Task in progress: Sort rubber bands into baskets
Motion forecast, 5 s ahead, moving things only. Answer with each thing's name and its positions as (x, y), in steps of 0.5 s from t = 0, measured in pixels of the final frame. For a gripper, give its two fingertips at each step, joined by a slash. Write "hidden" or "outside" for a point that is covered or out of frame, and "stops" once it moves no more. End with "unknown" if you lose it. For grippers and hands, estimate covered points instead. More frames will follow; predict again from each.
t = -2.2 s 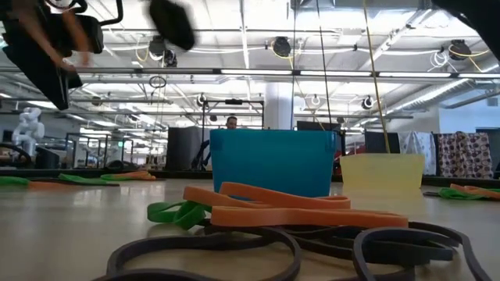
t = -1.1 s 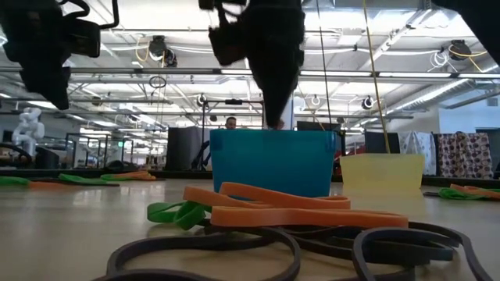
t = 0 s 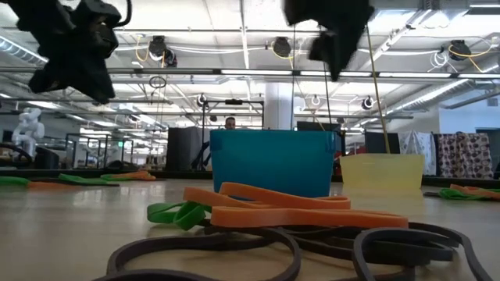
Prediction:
orange rubber band: (477, 191) (477, 191) (477, 191) (477, 191) (468, 182) (421, 133) (344, 95) (263, 80) (256, 91) hidden hidden
green rubber band: (470, 194) (470, 194) (470, 194) (470, 194) (466, 191) (440, 190) (425, 190) stops
robot's left gripper: (108, 104)/(113, 99) (107, 118)/(109, 115) (97, 123)/(99, 119) (95, 123)/(96, 119) (95, 123)/(96, 119) (95, 123)/(96, 119) (96, 123)/(97, 119) (72, 114)/(71, 111) (88, 88)/(87, 84) (86, 84)/(84, 80) (112, 73)/(109, 67)
robot's right gripper: (348, 72)/(340, 83) (470, 160)/(476, 160) (472, 182)/(481, 182) (476, 199)/(483, 199) (470, 190)/(471, 190) (422, 126)/(422, 126) (319, 64)/(319, 64) (270, 84)/(270, 84) (269, 81)/(272, 86) (251, 58)/(258, 70) outside

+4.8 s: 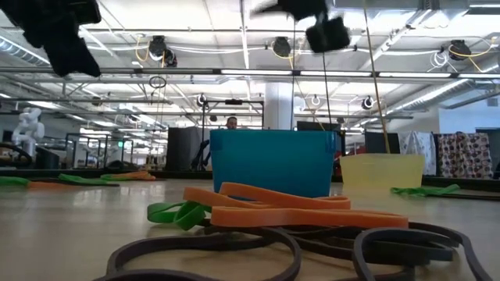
orange rubber band: (284, 197) (284, 197) (284, 197) (284, 197) (292, 163) (295, 92) (250, 96) (245, 113) hidden hidden hidden
orange rubber band: (244, 201) (244, 201) (244, 201) (244, 201) (245, 197) (249, 194) (252, 210) stops
robot's left gripper: (100, 77)/(98, 71) (116, 82)/(112, 76) (106, 98)/(100, 91) (106, 97)/(101, 91) (109, 96)/(103, 89) (110, 95)/(105, 88) (108, 94)/(103, 87) (112, 96)/(109, 88) (127, 99)/(128, 93) (132, 102)/(133, 95) (111, 134)/(115, 132)
robot's right gripper: outside/(249, 9) outside (298, 147)/(316, 162) (311, 225)/(330, 233) (338, 206)/(339, 206) (321, 105)/(322, 106) (263, 119)/(263, 119) (262, 133)/(265, 134) (282, 140)/(292, 146) (319, 62)/(326, 74) (293, 23)/(301, 41)

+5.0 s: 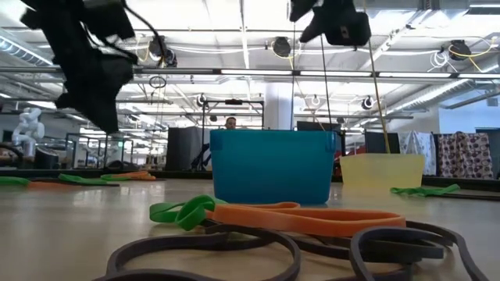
orange rubber band: (134, 175) (134, 175) (134, 175) (134, 175) (136, 170) (155, 98) (178, 10) (180, 6) (180, 3) stops
robot's left gripper: (111, 134)/(115, 132) (131, 150)/(136, 149) (135, 163)/(139, 163) (132, 173)/(136, 174) (137, 169)/(137, 169) (161, 93)/(162, 93) (179, 0)/outside outside outside outside outside
robot's right gripper: (293, 23)/(301, 41) (287, 17)/(295, 36) (292, 9)/(300, 29) (296, 8)/(305, 28) (293, 13)/(302, 32) (270, 17)/(278, 33) outside/(214, 6) outside/(208, 1) outside stops

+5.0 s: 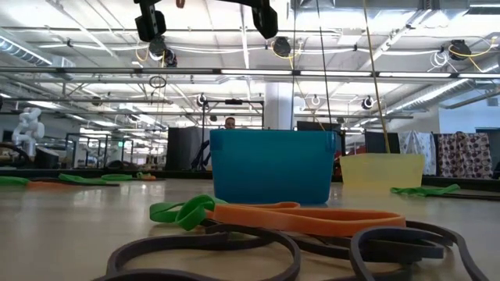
orange rubber band: (180, 2) (205, 10) (283, 44) (280, 61) hidden hidden hidden hidden hidden hidden hidden
orange rubber band: hidden hidden hidden hidden hidden hidden hidden hidden (101, 152) (136, 96) (170, 40)
robot's left gripper: outside (188, 16)/(188, 7) (119, 89)/(120, 73) (77, 127)/(80, 122) (60, 153)/(66, 154) (62, 164)/(70, 164) (63, 176)/(69, 181) (66, 185)/(68, 186) (121, 146)/(121, 146) (178, 44)/(178, 44) (179, 25)/(179, 25)
robot's right gripper: outside outside (272, 53)/(272, 53) (268, 79)/(268, 79) (264, 118)/(273, 124) (251, 108)/(265, 118) (251, 108)/(265, 118) (250, 108)/(264, 118) (239, 96)/(253, 109) (179, 34)/(193, 55) (171, 16)/(184, 38)

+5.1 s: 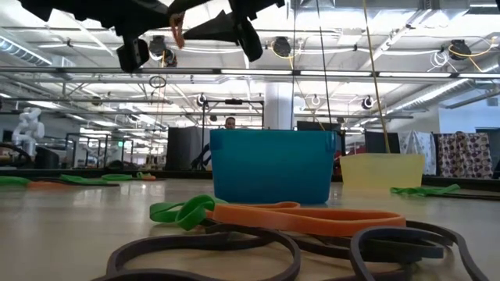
orange rubber band: (177, 29) (180, 38) (198, 44) (240, 93) (255, 117) hidden hidden hidden hidden hidden hidden
orange rubber band: (309, 220) (309, 220) (309, 220) (309, 220) (309, 220) (309, 220) (309, 220) (309, 220) (313, 218) (320, 216) (322, 218)
robot's left gripper: (181, 21)/(181, 21) (184, 27)/(184, 27) (178, 47)/(176, 28) (134, 67)/(130, 40) (135, 66)/(133, 41) (136, 66)/(134, 42) (136, 77)/(133, 55) (131, 95)/(123, 75) (124, 108)/(114, 88) (131, 100)/(122, 79) (131, 101)/(122, 79)
robot's right gripper: (169, 13)/(183, 36) (170, 15)/(178, 29) (178, 30)/(178, 30) (227, 90)/(227, 90) (245, 104)/(248, 108) (247, 104)/(257, 113) (213, 25)/(223, 51) (258, 140)/(253, 151) (246, 191)/(248, 193) (271, 207)/(269, 204) (267, 206)/(267, 204)

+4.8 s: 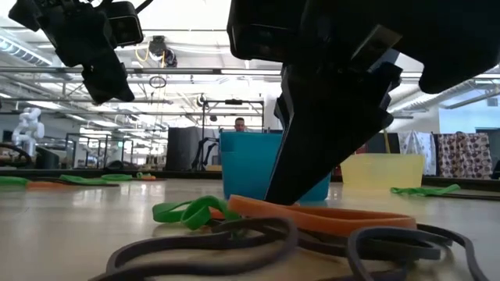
orange rubber band: (259, 212) (259, 212) (252, 168) (209, 74) (253, 118) hidden hidden hidden hidden hidden hidden
robot's left gripper: (131, 101)/(122, 79) (131, 101)/(122, 79) (131, 99)/(123, 77) (132, 98)/(125, 74) (124, 97)/(120, 70) (132, 92)/(130, 66) (142, 90)/(142, 65) (148, 88)/(149, 65) stops
robot's right gripper: (271, 207)/(270, 204) (277, 245)/(276, 240) (257, 155)/(257, 155) (219, 73)/(219, 73) (260, 112)/(260, 112) (286, 116)/(286, 118) (369, 105)/(364, 108) (495, 164)/(482, 165) outside outside (456, 123)/(456, 123)

